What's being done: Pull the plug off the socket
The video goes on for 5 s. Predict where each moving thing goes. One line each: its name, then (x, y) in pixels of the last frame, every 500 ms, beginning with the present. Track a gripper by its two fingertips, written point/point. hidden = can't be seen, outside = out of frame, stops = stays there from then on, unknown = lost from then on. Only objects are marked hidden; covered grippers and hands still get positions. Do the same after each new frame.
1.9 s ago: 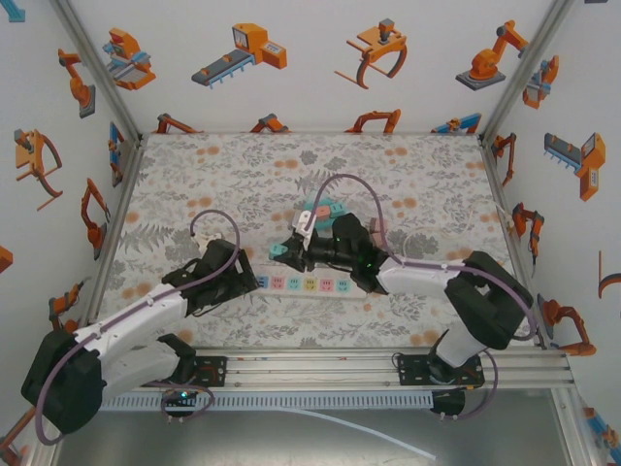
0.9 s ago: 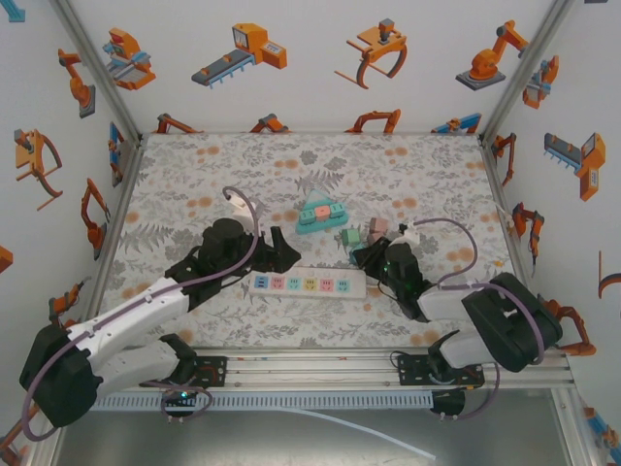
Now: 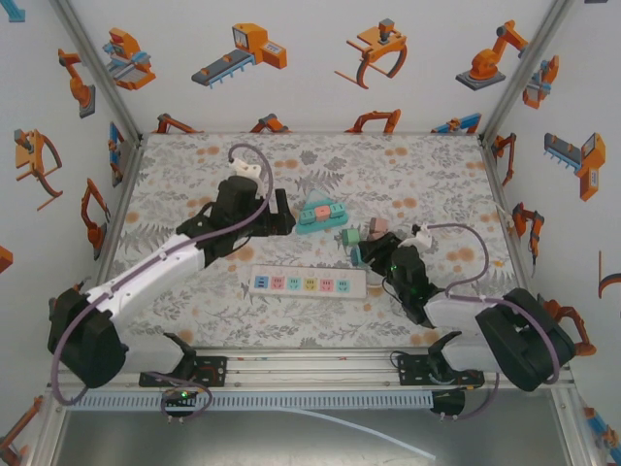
teal triangular socket: (320, 215) (320, 215) (313, 221) (307, 227) (302, 233) (297, 239) stops
teal plug: (337, 210) (337, 210) (328, 220) (321, 227) (316, 233) (311, 238) stops
salmon pink plug: (322, 212) (322, 212) (312, 219) (306, 225) (301, 231) (296, 237) stops
teal plug: (307, 217) (307, 217) (296, 219) (289, 224) (284, 230) (279, 236) stops
robot's left gripper: (263, 204)/(290, 204) (285, 176)/(309, 179) (297, 189)/(312, 190) (280, 215)/(294, 215) (277, 214)/(294, 215) (284, 216)/(301, 215) (280, 219)/(296, 218) stops
robot's right gripper: (374, 233)/(385, 241) (349, 172)/(370, 176) (337, 187)/(351, 193) (304, 209)/(318, 212) (312, 200)/(331, 194) (313, 229)/(321, 205) (305, 249)/(306, 230) (299, 241)/(300, 229) stops

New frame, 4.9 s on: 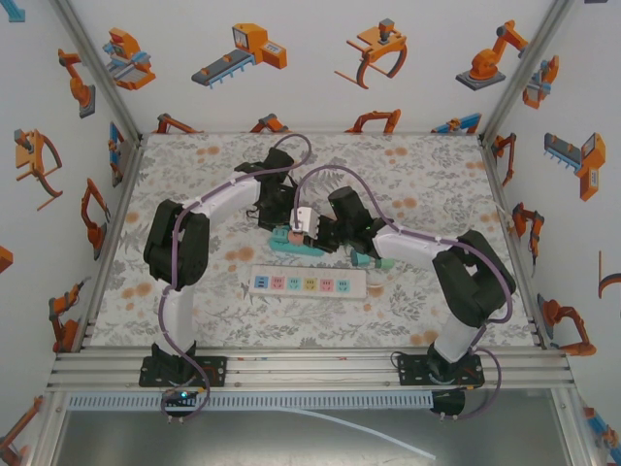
teal triangular socket: (297, 239) (300, 240) (300, 240) (301, 241) (304, 244) stops
teal plug: (310, 240) (311, 239) (310, 239) hidden hidden (323, 243) (323, 239) (323, 234) (326, 226) (344, 210) (346, 213)
salmon pink plug: (295, 237) (297, 235) (296, 235) (297, 238) (302, 241) (307, 245) stops
teal plug: (279, 234) (281, 232) (280, 231) (281, 234) (286, 241) (291, 247) stops
robot's left gripper: (279, 218)/(295, 218) (277, 215)/(294, 216) (276, 214)/(293, 214) (276, 214)/(295, 214) (293, 218)/(315, 220) (299, 219)/(318, 223) (299, 220)/(318, 224) (298, 220)/(317, 224) (290, 220)/(312, 224) (281, 178)/(306, 184) (311, 191)/(326, 211)
robot's right gripper: (298, 241)/(300, 230) (299, 239)/(301, 229) (297, 238)/(299, 228) (298, 243)/(300, 232) (311, 248)/(309, 238) (312, 249)/(310, 239) (311, 246)/(309, 236) (311, 233)/(310, 222) (316, 228)/(317, 216) (344, 195)/(352, 193) (357, 191)/(364, 195)

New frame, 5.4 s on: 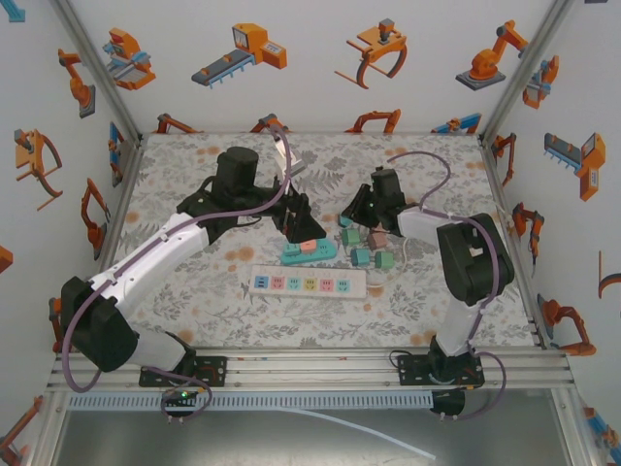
robot's left gripper: (315, 196)/(329, 218) (314, 196)/(330, 217) (293, 186)/(319, 203) (266, 188)/(296, 190) (266, 192)/(295, 191) (270, 200)/(295, 198) (277, 210)/(299, 209) (287, 227)/(306, 228) stops
robot's right gripper: (350, 200)/(357, 204) (354, 202)/(369, 209) (367, 185)/(386, 189) (323, 224)/(337, 204) (307, 248)/(310, 228) (296, 249)/(297, 231) (296, 251)/(296, 239) (296, 251)/(296, 240) (297, 248)/(298, 237) (297, 244)/(298, 234) (295, 250)/(295, 239)

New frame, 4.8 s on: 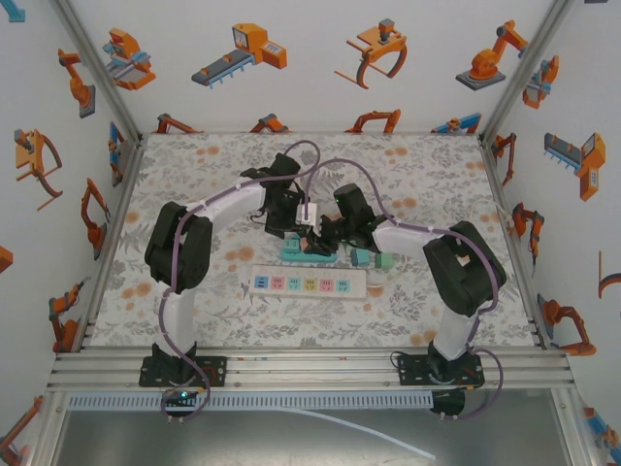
salmon pink plug: (307, 244) (307, 248) (307, 248) (307, 249) (298, 235) (327, 205) (357, 183) (381, 197) (376, 205) stops
robot's left gripper: (289, 224)/(307, 225) (288, 226)/(306, 227) (288, 226)/(306, 227) (286, 225)/(304, 227) (285, 223)/(303, 224) (281, 216)/(300, 217) (283, 184)/(303, 190) (299, 182)/(313, 201) stops
robot's right gripper: (296, 245)/(297, 234) (295, 251)/(295, 240) (294, 249)/(295, 239) (295, 254)/(295, 243) (288, 238)/(289, 226) (300, 218)/(304, 207) (369, 165)/(378, 167) (393, 183)/(399, 191) (385, 192)/(390, 200) (384, 191)/(391, 202) (393, 199)/(402, 211)

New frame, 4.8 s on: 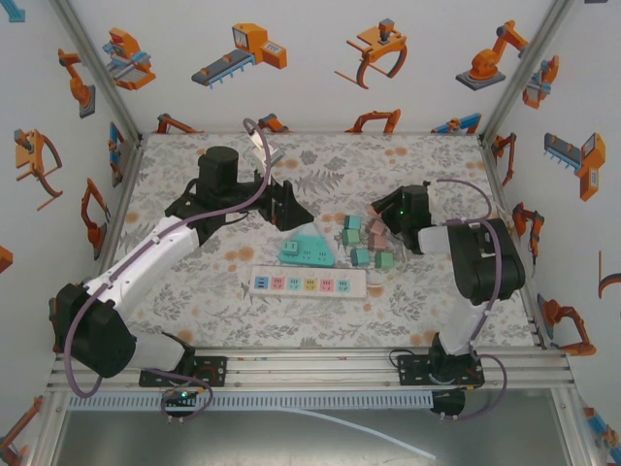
teal triangular socket: (308, 249) (308, 249) (308, 249) (308, 249) (308, 249) (306, 245) (304, 244) (302, 244) (299, 244) (293, 245) (293, 244)
teal plug: (290, 248) (290, 248) (290, 248) (290, 248) (290, 248) hidden hidden hidden hidden hidden (275, 245)
robot's left gripper: (296, 184)/(313, 202) (284, 180)/(309, 192) (272, 197)/(300, 201) (257, 186)/(289, 187) (265, 216)/(297, 219) (281, 234)/(305, 238) (277, 229)/(298, 231) (283, 230)/(298, 230) (275, 227)/(290, 228) (269, 229)/(283, 228) (271, 231)/(285, 230)
robot's right gripper: (387, 196)/(395, 207) (391, 184)/(404, 192) (311, 221)/(323, 208) (310, 221)/(327, 220) (312, 227)/(329, 228) (312, 223)/(329, 226) (312, 223)/(329, 226) (312, 223)/(328, 226) (305, 222)/(322, 223) (306, 219)/(322, 221) (291, 223)/(316, 226)

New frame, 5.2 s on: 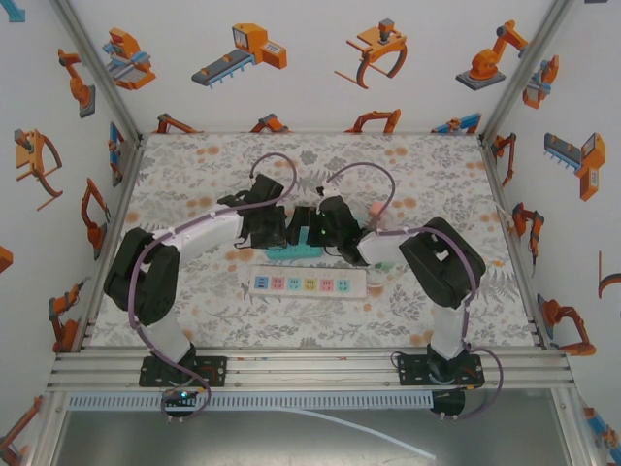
teal plug: (275, 245) (269, 246) hidden hidden hidden hidden (357, 209) stops
robot's left gripper: (271, 232)/(285, 230) (263, 232)/(277, 230) (255, 210)/(270, 209) (278, 183)/(292, 183) (346, 164)/(358, 168) (357, 182)/(368, 185) (356, 189)/(372, 193) (340, 170)/(367, 179) (252, 180)/(289, 189) (167, 223)/(204, 216) (164, 228)/(197, 221)
robot's right gripper: (289, 220)/(313, 223) (288, 227)/(309, 228) (280, 234)/(304, 232) (315, 244)/(347, 240) (384, 213)/(420, 221) (394, 227)/(429, 235) (396, 230)/(432, 239) (403, 231)/(437, 243) (431, 224)/(463, 238) (422, 222)/(455, 229) (425, 216)/(458, 223)

